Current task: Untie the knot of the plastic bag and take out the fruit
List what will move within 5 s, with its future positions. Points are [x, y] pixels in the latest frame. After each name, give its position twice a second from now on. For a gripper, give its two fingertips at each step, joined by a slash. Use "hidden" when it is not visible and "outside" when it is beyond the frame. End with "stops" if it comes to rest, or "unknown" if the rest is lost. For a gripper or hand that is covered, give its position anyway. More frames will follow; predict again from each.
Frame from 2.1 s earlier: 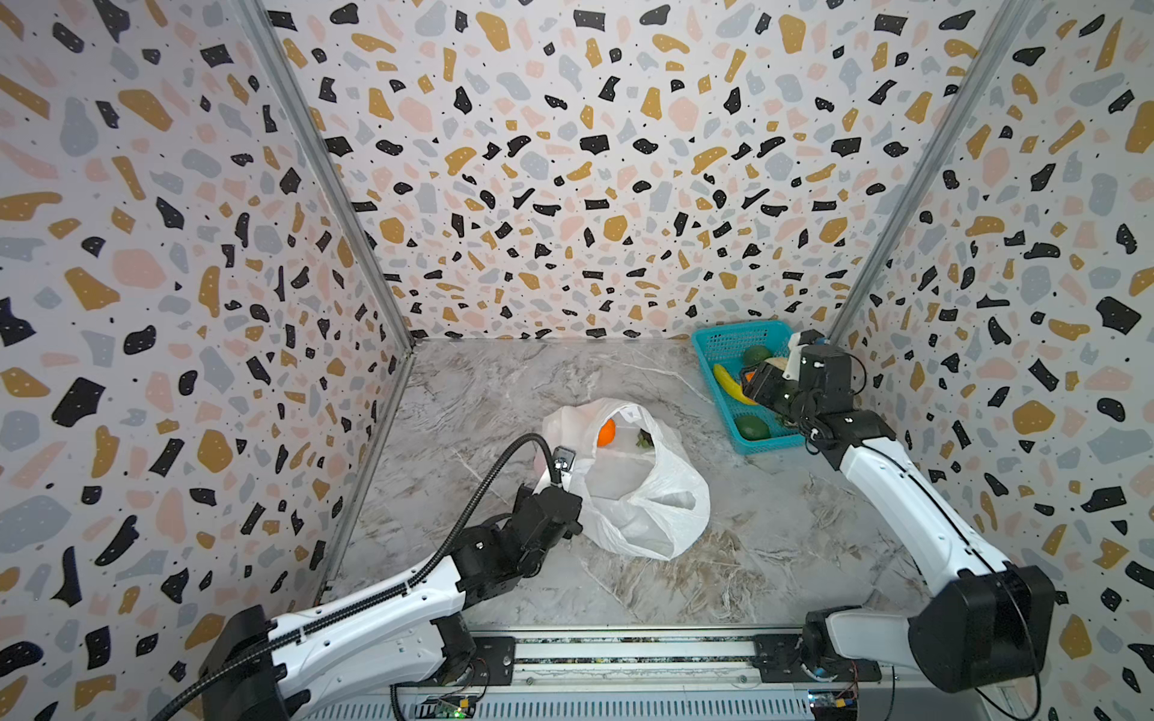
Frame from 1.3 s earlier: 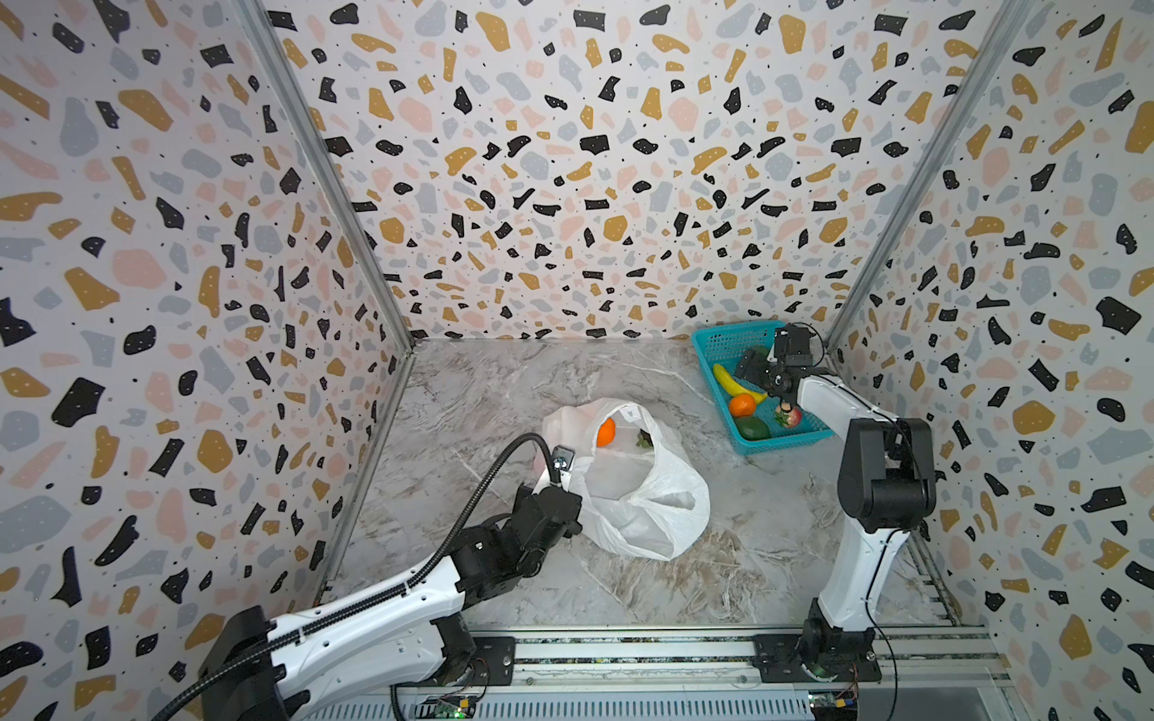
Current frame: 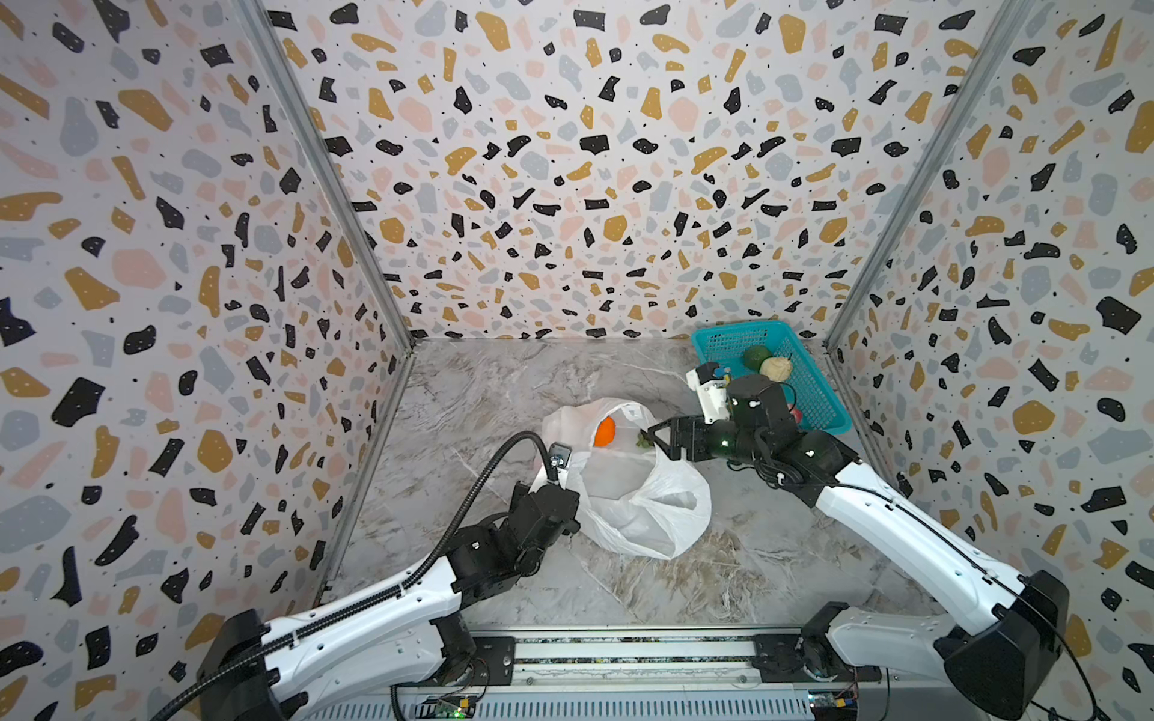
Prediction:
white plastic bag: [627, 478] [627, 477] [628, 476] [629, 477] [631, 473] [638, 465] [642, 458] [641, 465] stops
orange fruit: [602, 433] [601, 432] [600, 432] [598, 437] hidden hidden hidden hidden hidden [617, 474] [621, 458]
dark purple mangosteen: [646, 438] hidden hidden hidden hidden hidden [643, 413] [654, 423] [660, 434] hidden hidden
robot's left gripper: [559, 473]/[559, 473] [559, 470]/[559, 470] [557, 469]/[557, 469] [557, 472]/[557, 472] [561, 475]/[561, 475] [576, 477]/[576, 477] stops
robot's right gripper: [649, 432]/[680, 430] [595, 467]/[626, 458] [596, 498]/[626, 484] [571, 482]/[603, 472] [599, 440]/[633, 446] [590, 429]/[625, 438] [584, 416]/[612, 423] [606, 438]/[633, 443] [602, 470]/[631, 470] [602, 479]/[631, 476] [606, 462]/[636, 458]

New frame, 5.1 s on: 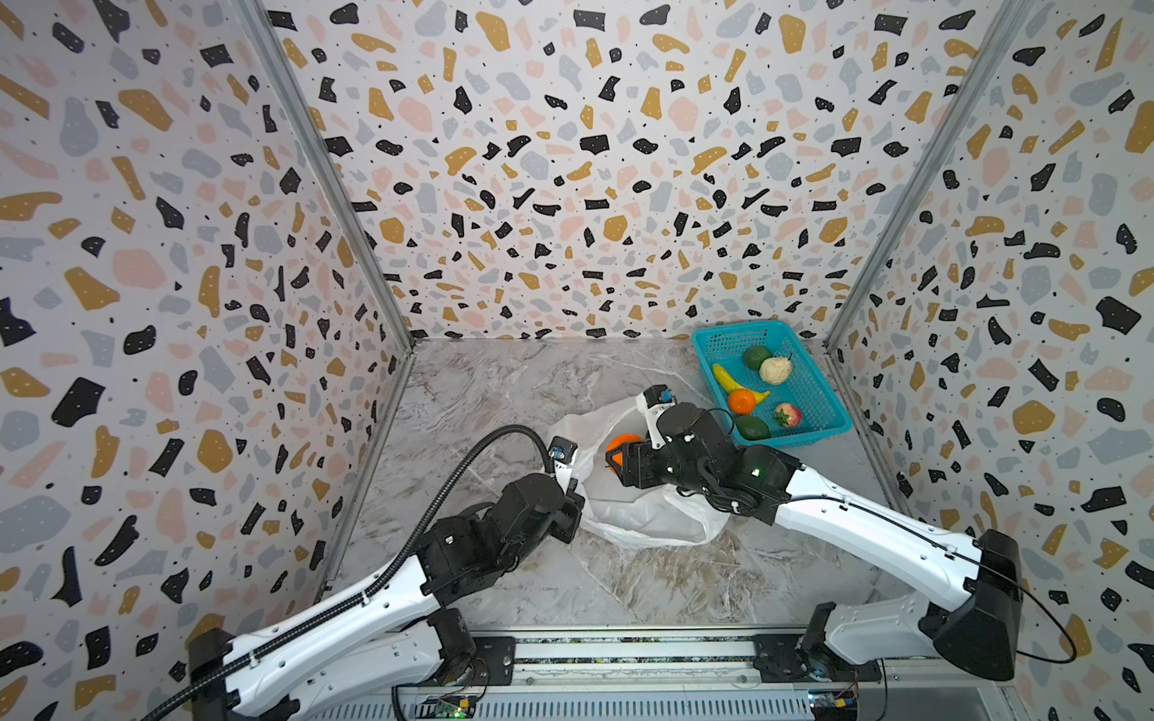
orange fruit: [622, 454] [683, 397] [766, 379] [771, 398] [756, 403] [752, 404] hidden [752, 404] stops
robot's left gripper: [576, 483]/[576, 483] [574, 481]/[574, 481] [573, 480]/[573, 480] [570, 479]/[570, 479] [568, 477]/[568, 477] [567, 475]/[567, 475] [558, 472]/[558, 472] [557, 470]/[557, 470] [562, 474]/[562, 474] [574, 491]/[574, 491] [581, 498]/[581, 498]
robot's right gripper: [608, 456]/[637, 452] [671, 394]/[699, 399] [755, 373]/[780, 386] [763, 392]/[789, 405] [765, 380]/[795, 395] [740, 364]/[772, 374] [641, 431]/[671, 427] [592, 477]/[623, 465] [579, 515]/[607, 499] [576, 472]/[608, 470] [564, 446]/[596, 452]

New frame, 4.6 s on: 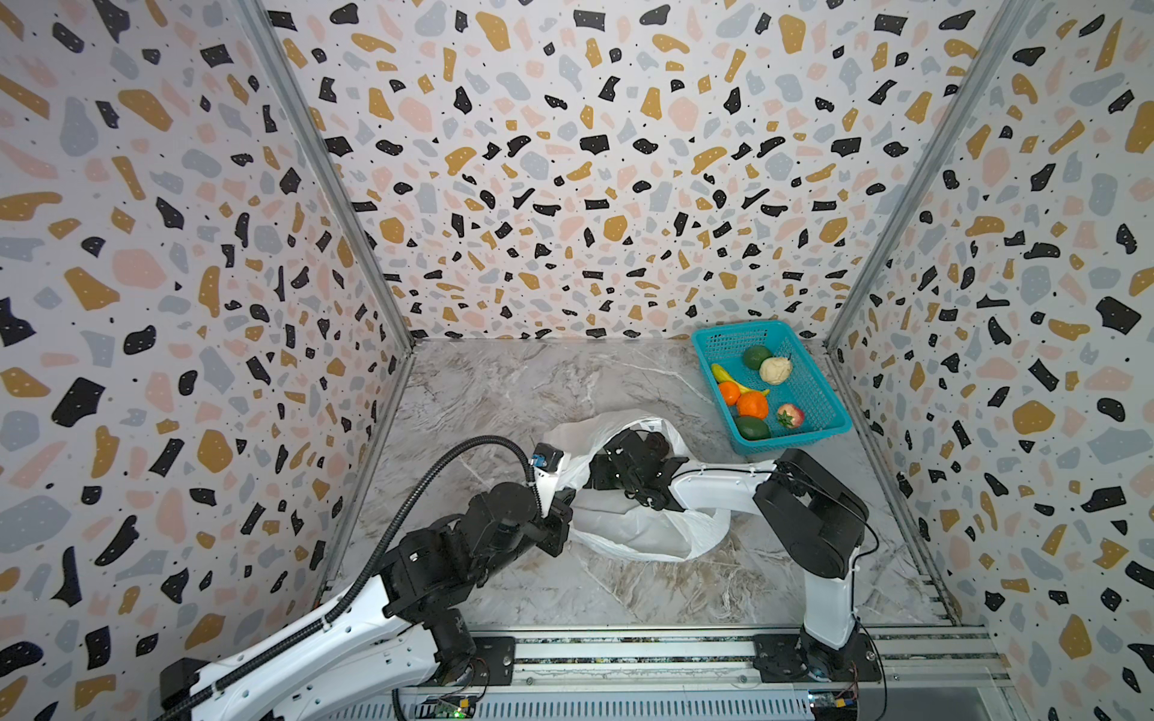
yellow lemon: hidden hidden hidden hidden hidden hidden hidden [602, 460] [648, 434] [713, 393] [758, 388]
dark purple mangosteen: [656, 443] hidden hidden hidden hidden hidden hidden hidden hidden [627, 433] [627, 433]
robot's right gripper: [577, 467]/[610, 468] [560, 441]/[592, 447] [561, 432]/[594, 438] [592, 442]/[626, 446] [574, 445]/[604, 446] [583, 448]/[602, 448] [592, 451]/[611, 451] [591, 456]/[609, 455] [612, 442]/[630, 441] [684, 386]/[700, 391] [752, 375]/[769, 384]

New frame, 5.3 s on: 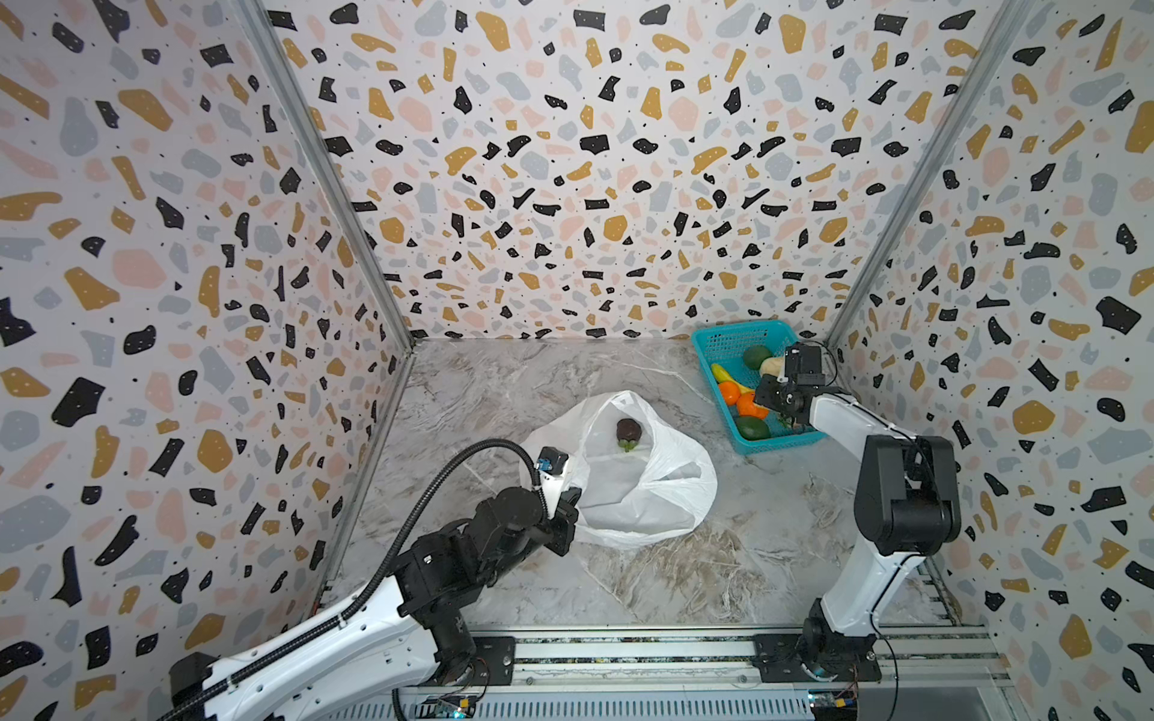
yellow lemon: [770, 404] [777, 416] [781, 427] hidden [781, 427] [781, 427] [781, 427] [781, 427] [781, 427] [781, 427] hidden
robot's left gripper: [581, 492]/[581, 492] [582, 493]/[582, 493] [582, 492]/[582, 492] [585, 490]/[585, 490] [586, 487]/[586, 488] [586, 486]/[587, 486] [592, 486]/[592, 486] [597, 491]/[597, 491] [599, 496]/[599, 496] [606, 506]/[606, 506] [610, 512]/[610, 512]
robot's right gripper: [757, 389]/[775, 396] [758, 371]/[790, 382] [756, 371]/[790, 383] [697, 404]/[730, 408] [624, 454]/[655, 448] [590, 485]/[622, 473] [582, 487]/[614, 476] [587, 447]/[624, 443] [610, 436]/[648, 438] [617, 429]/[652, 437] [615, 415]/[641, 423]

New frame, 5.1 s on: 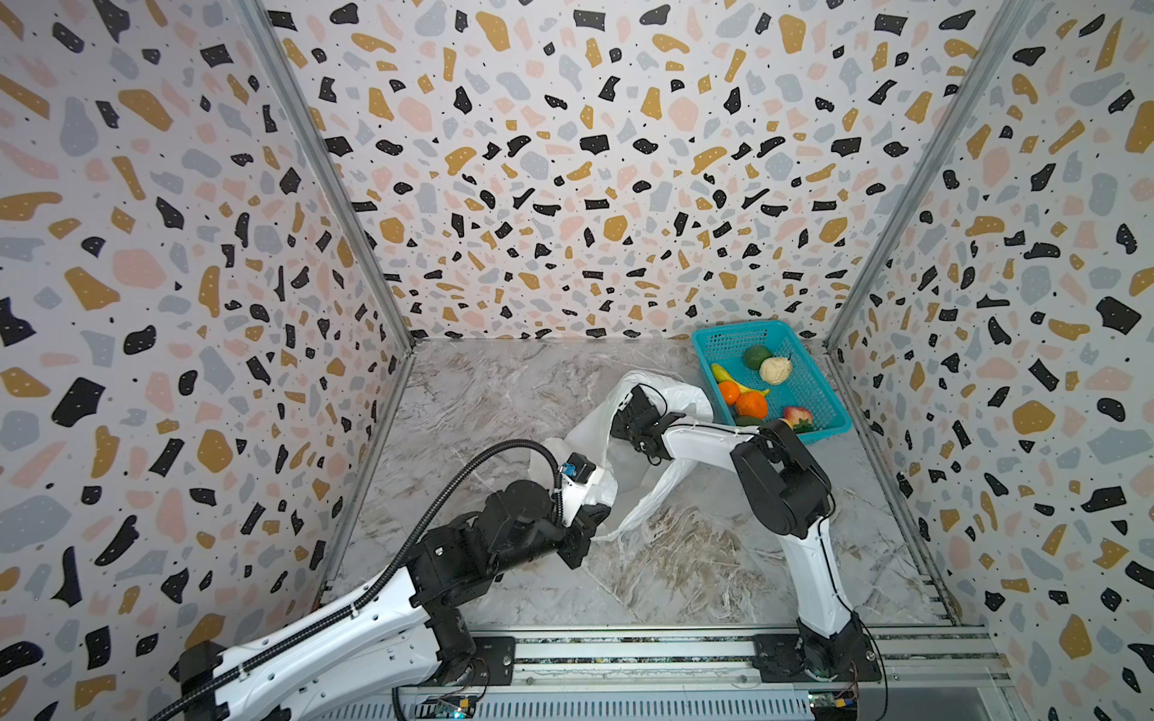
dark purple mangosteen: hidden hidden [615, 437] [616, 446] [618, 458] [650, 437] [728, 386] [760, 388] [778, 392] [781, 395] hidden
robot's left gripper: [610, 512]/[610, 512] [605, 505]/[605, 505] [602, 495]/[602, 495] [600, 491]/[600, 491] [598, 489]/[598, 489] [598, 489]/[598, 489] [592, 491]/[592, 491] [581, 496]/[581, 496] [574, 495]/[574, 495] [559, 479]/[559, 479] [543, 472]/[543, 472]
robot's right gripper: [619, 417]/[639, 423] [620, 425]/[639, 429] [600, 445]/[619, 446] [603, 450]/[622, 449] [609, 467]/[628, 464] [637, 457]/[656, 455] [717, 389]/[736, 395] [766, 393]/[785, 402] [767, 385]/[797, 397] [746, 375]/[777, 386] [661, 408]/[689, 405]

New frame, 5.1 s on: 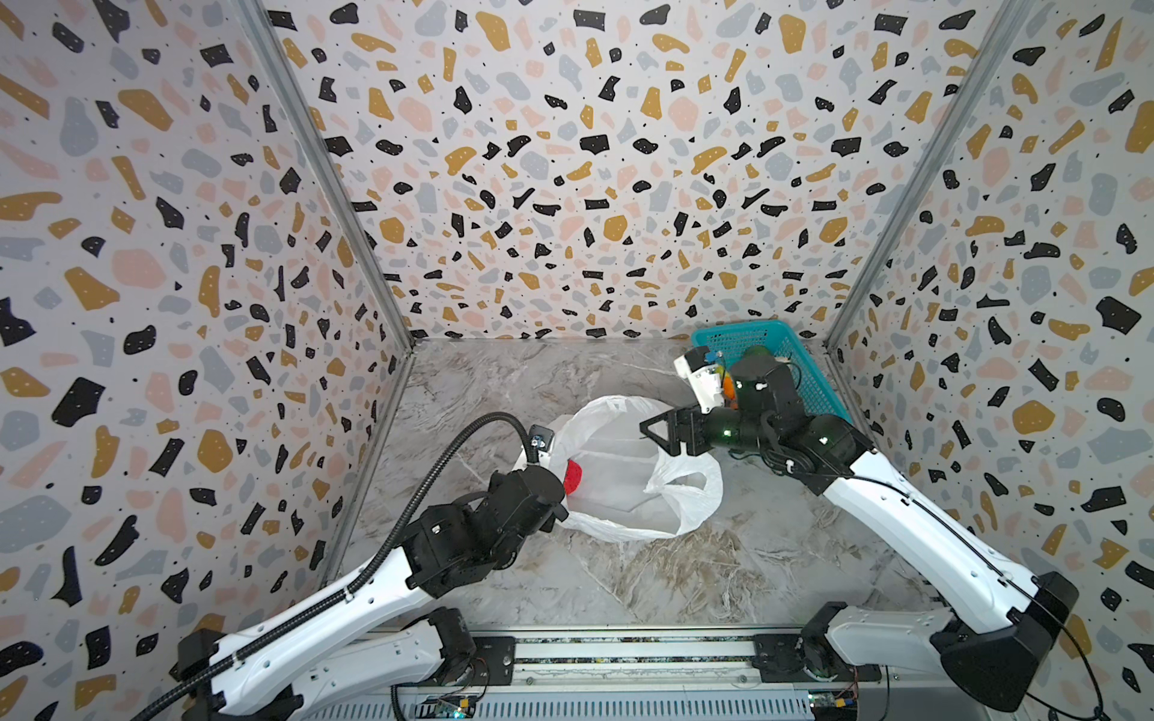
robot's left gripper: [542, 473]/[542, 473] [538, 473]/[538, 473] [539, 474]/[539, 474] [533, 481]/[533, 481] [543, 478]/[543, 478] [567, 480]/[567, 480] [567, 489]/[567, 489] stops
robot's right gripper: [642, 425]/[669, 418] [591, 495]/[616, 475] [570, 517]/[596, 501] [560, 472]/[590, 467] [548, 465]/[581, 461] [533, 464]/[567, 460] [530, 441]/[557, 439] [561, 430]/[582, 431] [553, 443]/[581, 443] [559, 456]/[584, 456] [560, 456]/[585, 455]

